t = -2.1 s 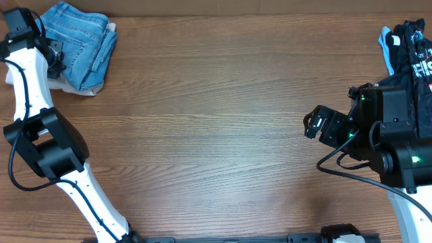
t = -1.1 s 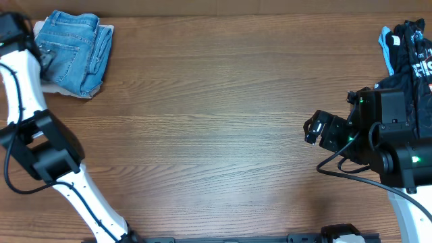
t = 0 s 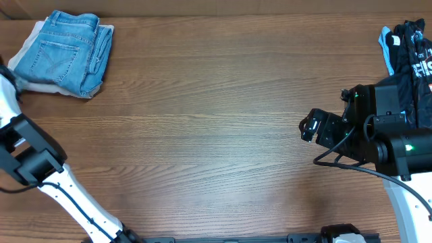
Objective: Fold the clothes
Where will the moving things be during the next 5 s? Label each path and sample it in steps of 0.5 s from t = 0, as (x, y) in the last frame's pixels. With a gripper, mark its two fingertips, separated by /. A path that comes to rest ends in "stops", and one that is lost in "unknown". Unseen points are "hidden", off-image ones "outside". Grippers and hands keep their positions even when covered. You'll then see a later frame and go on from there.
folded blue jeans: (67, 53) (72, 49) (77, 45) (81, 43) stops
folded white garment: (62, 59) (65, 56) (69, 54) (71, 52) stops
robot's left gripper: (12, 96)/(12, 96) (26, 98)/(26, 98) (54, 89)/(54, 89) (71, 86)/(71, 86) (73, 84)/(73, 84) (50, 28)/(51, 28) (64, 62)/(66, 61) (53, 28)/(55, 27) (76, 0)/outside (93, 27)/(95, 26) outside

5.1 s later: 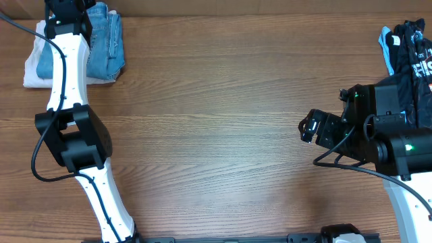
robot's left gripper: outside (69, 28)/(77, 24) (74, 23)/(81, 20) (86, 8)/(94, 5) (95, 26)/(106, 22) outside (46, 23)/(91, 9) (95, 61)/(143, 59) (100, 143)/(145, 146) (112, 150)/(152, 152) (110, 156)/(150, 155)
robot's right gripper: (300, 126)/(335, 138) (300, 124)/(334, 136) (299, 126)/(333, 137) (299, 125)/(333, 136) (299, 125)/(333, 137) (298, 118)/(332, 130) (306, 127)/(340, 136) (320, 158)/(356, 165) (323, 151)/(357, 158) (332, 123)/(367, 131) (332, 122)/(367, 130)

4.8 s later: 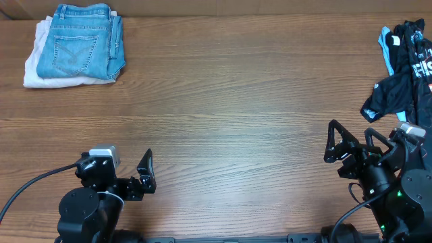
robot's left gripper: (109, 150)/(150, 151) (113, 171)/(152, 170) (114, 181)/(152, 179) (114, 181)/(152, 180) (114, 181)/(152, 180) (114, 181)/(152, 180) (114, 181)/(152, 180) (114, 181)/(152, 180) (114, 181)/(152, 180) (119, 148)/(157, 151) (131, 131)/(168, 141)
robot's right gripper: (332, 122)/(367, 129) (332, 122)/(367, 130) (332, 126)/(367, 135) (321, 129)/(355, 131) (312, 136)/(346, 133) (316, 133)/(349, 135) (311, 136)/(344, 136) stops

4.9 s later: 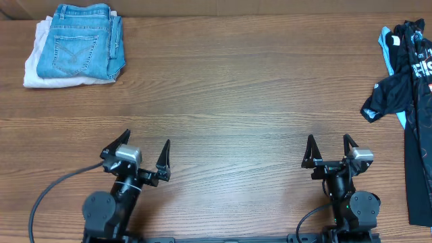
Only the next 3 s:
robot's left gripper: (130, 131)/(168, 140) (124, 135)/(161, 142) (120, 141)/(156, 144) stops

